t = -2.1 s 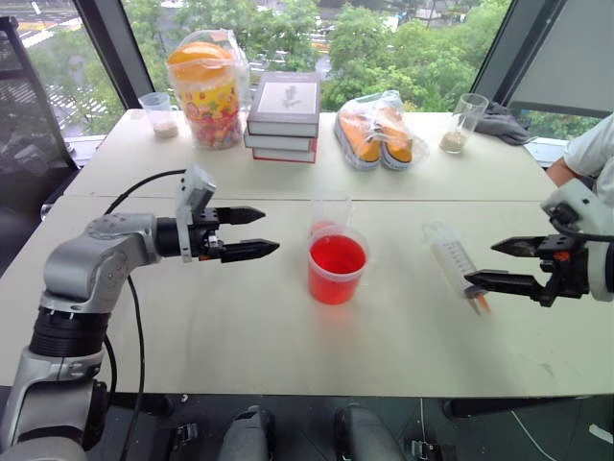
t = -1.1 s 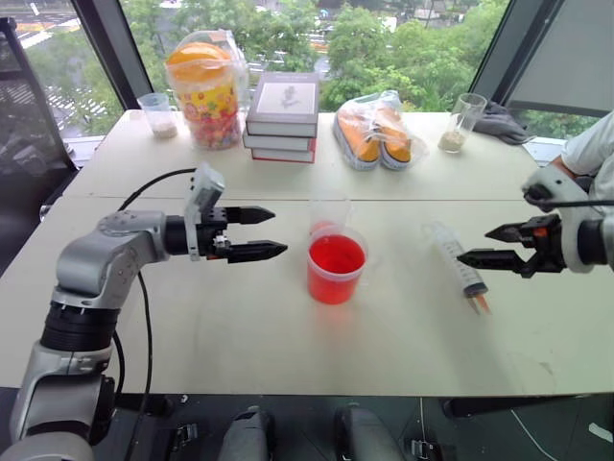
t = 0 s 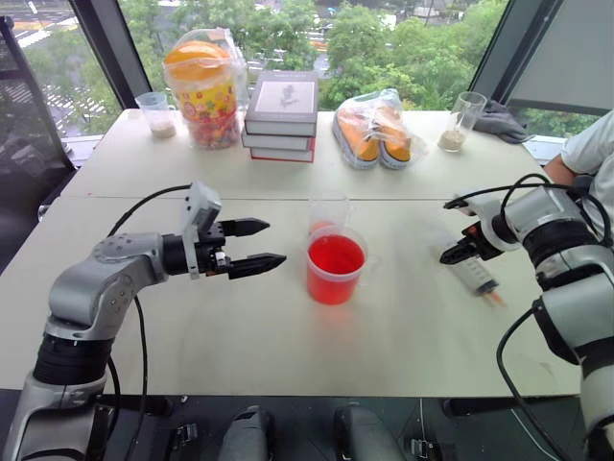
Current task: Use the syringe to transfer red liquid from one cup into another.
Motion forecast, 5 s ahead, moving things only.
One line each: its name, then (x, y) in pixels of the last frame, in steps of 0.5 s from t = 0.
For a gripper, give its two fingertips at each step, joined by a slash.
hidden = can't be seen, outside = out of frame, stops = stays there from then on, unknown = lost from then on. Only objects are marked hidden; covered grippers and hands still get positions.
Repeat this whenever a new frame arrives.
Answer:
large clear syringe with orange tip: (466, 265) (450, 226) (390, 106) (351, 204) (345, 213) (344, 218) (343, 220) (348, 216) (349, 210) (347, 207) (347, 198)
left gripper: (271, 225)/(287, 257) (268, 214)/(284, 248) (269, 191)/(283, 220) (278, 192)/(290, 223) (319, 167)/(328, 202) (344, 174)/(350, 195) (360, 179)/(364, 184) (365, 170)/(368, 174) (363, 159)/(368, 166) (355, 154)/(363, 169) (343, 147)/(354, 182)
right gripper: (445, 254)/(439, 261) (434, 215)/(427, 221) (402, 90)/(367, 94) (363, 189)/(332, 199) (357, 200)/(325, 208) (354, 206)/(324, 216) (352, 210)/(322, 220) (358, 204)/(327, 214) (357, 204)/(328, 214) (356, 206)/(326, 216) (357, 197)/(326, 207)

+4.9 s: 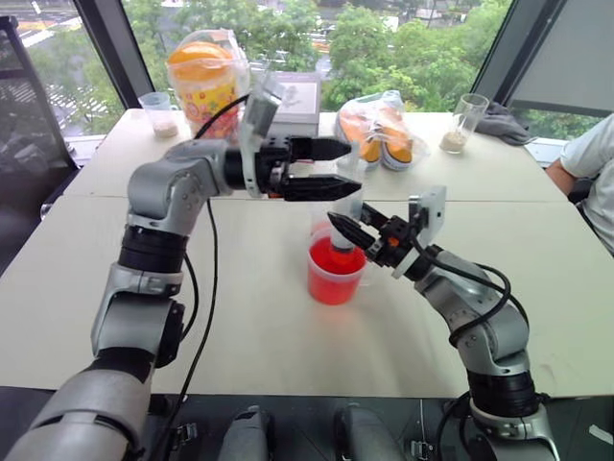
large clear syringe with orange tip: (348, 204) (344, 175) (336, 134) (331, 155) (332, 162) (334, 166) (333, 165) (332, 165) (332, 165) (427, 114) (461, 223)
left gripper: (352, 148)/(363, 185) (306, 143)/(320, 170) (292, 138)/(309, 164) (327, 104)/(347, 130) (343, 109)/(354, 119) (344, 116)/(348, 120) (328, 114)/(338, 125) (312, 111)/(327, 130) (285, 119)/(304, 143) (276, 171)/(296, 195) (283, 182)/(301, 206)
right gripper: (357, 202)/(327, 212) (356, 177)/(323, 187) (345, 134)/(318, 144) (340, 147)/(314, 159) (340, 155)/(315, 167) (342, 158)/(317, 171) (341, 156)/(316, 168) (340, 153)/(315, 165) (341, 152)/(316, 163) (418, 104)/(408, 109) (449, 208)/(441, 215)

